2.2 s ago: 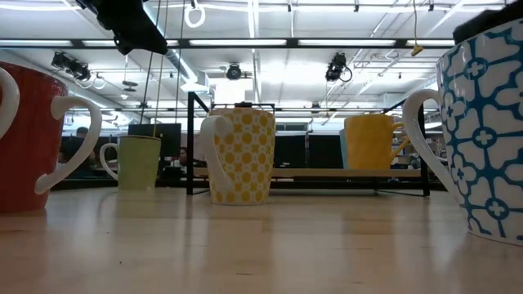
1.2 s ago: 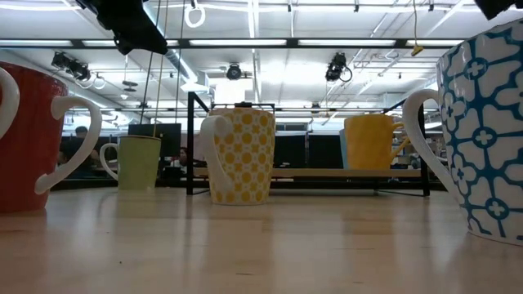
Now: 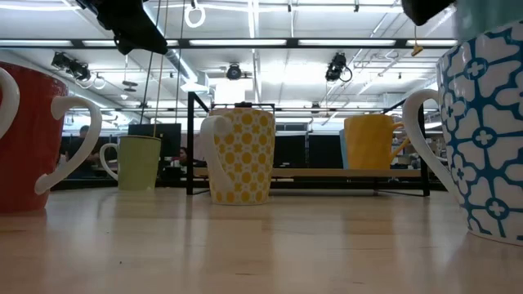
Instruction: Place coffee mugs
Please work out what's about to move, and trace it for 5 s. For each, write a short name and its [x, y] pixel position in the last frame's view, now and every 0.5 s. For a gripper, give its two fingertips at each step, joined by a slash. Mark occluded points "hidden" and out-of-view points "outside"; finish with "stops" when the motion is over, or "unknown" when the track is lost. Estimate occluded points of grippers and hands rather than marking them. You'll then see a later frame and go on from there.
teal mug with white handle: [497, 34] [391, 41] [323, 45] [301, 63] [310, 91] [318, 119] [322, 131] [321, 131] [321, 134] [322, 139] [322, 140]
robot's right gripper: [517, 43]/[517, 44] [401, 38]/[401, 38] [321, 31]/[321, 32] [317, 80]/[317, 81] [326, 107]/[326, 108] [336, 115]/[337, 115] [340, 116]/[341, 116] [337, 115]/[338, 116] [338, 121]/[339, 122] [338, 124]/[340, 125] [339, 127]/[340, 128]

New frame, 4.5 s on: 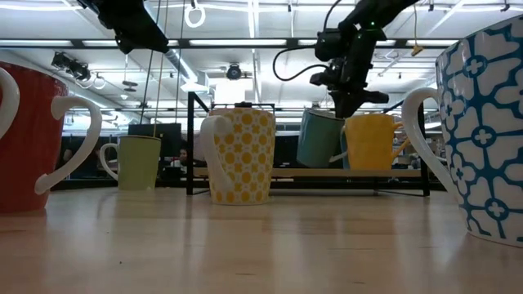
robot's right gripper: [338, 124]/[340, 125] [339, 127]/[340, 128] [338, 127]/[340, 128] [337, 127]/[340, 128] [334, 127]/[339, 128] [331, 126]/[335, 127] [330, 125]/[336, 127] [329, 125]/[337, 128] [329, 124]/[338, 128] [329, 124]/[338, 128] [328, 98]/[336, 103]

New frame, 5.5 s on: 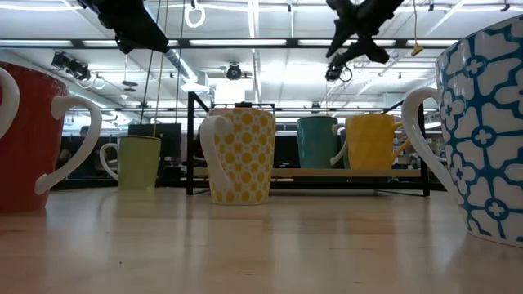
yellow mug with white handle: [4, 101] [4, 101] [4, 101] [4, 101] [5, 101] [2, 100] hidden [176, 2] [211, 20] [269, 50] [276, 105]
robot's left gripper: [168, 50]/[167, 44] [120, 14]/outside outside outside outside outside outside outside [220, 6]/[221, 2] [263, 56]/[264, 54] [263, 112]/[264, 111]
robot's right gripper: [327, 56]/[333, 64] [317, 50]/[323, 59] [318, 43]/[320, 51] [317, 38]/[319, 47] [317, 38]/[319, 47] [317, 38]/[319, 47] [317, 38]/[319, 47] [317, 38]/[319, 47] [331, 24]/[332, 33] outside/[350, 8] [346, 5]/[347, 14]

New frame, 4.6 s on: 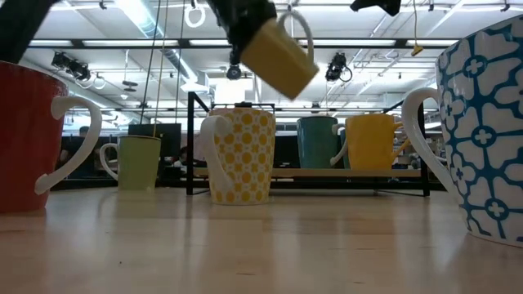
yellow mug with white handle: [280, 56] [275, 118] [277, 123] [283, 129] [289, 134] [291, 136] [291, 136] [291, 136] [305, 137] [319, 137] [319, 137]
robot's left gripper: [265, 70]/[266, 68] [263, 117]/[263, 116] [264, 122]/[265, 121] [267, 128]/[268, 127] [277, 126]/[279, 124] [287, 122]/[290, 120] [295, 92]/[297, 89] [240, 103]/[241, 101] [261, 127]/[262, 126] [287, 121]/[290, 120] [274, 97]/[275, 95]
robot's right gripper: outside/[352, 8] [345, 8]/[346, 17] [341, 14]/[342, 23] [344, 16]/[345, 24] stops

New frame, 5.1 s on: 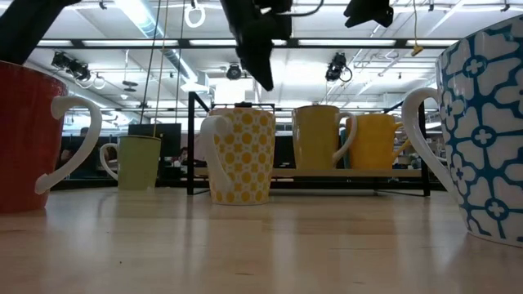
light green mug with white handle: [136, 163] [136, 163] [136, 163] [136, 163] [136, 163] [136, 163] [136, 163] [137, 163] [140, 163] [145, 163] [143, 155]
robot's left gripper: [269, 90]/[270, 88] [229, 63]/[229, 61] [191, 77]/[191, 76] [179, 83]/[179, 82] [175, 100]/[174, 99] [170, 118]/[167, 117] [140, 137]/[134, 134] [151, 142]/[147, 141] [159, 149]/[155, 148] [160, 151]/[159, 151] [151, 147]/[151, 147]

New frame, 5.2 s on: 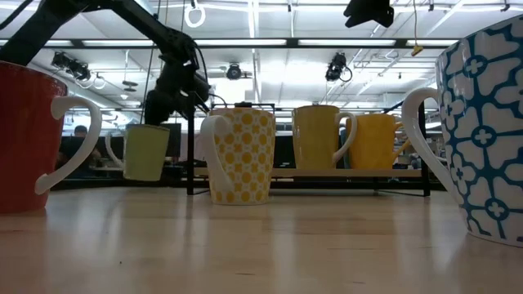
light green mug with white handle: [142, 152] [164, 115] [193, 83] [221, 61] [243, 81] [266, 101] [266, 117] [267, 132] [267, 139] stops
robot's left gripper: [146, 138]/[146, 138] [162, 102]/[162, 102] [175, 62]/[176, 62] [205, 50]/[206, 49] [233, 61]/[235, 60] [244, 96]/[246, 95] [246, 110]/[248, 109] [248, 121]/[251, 120] [250, 128]/[254, 127] [250, 128]/[255, 126] [254, 129]/[259, 127]

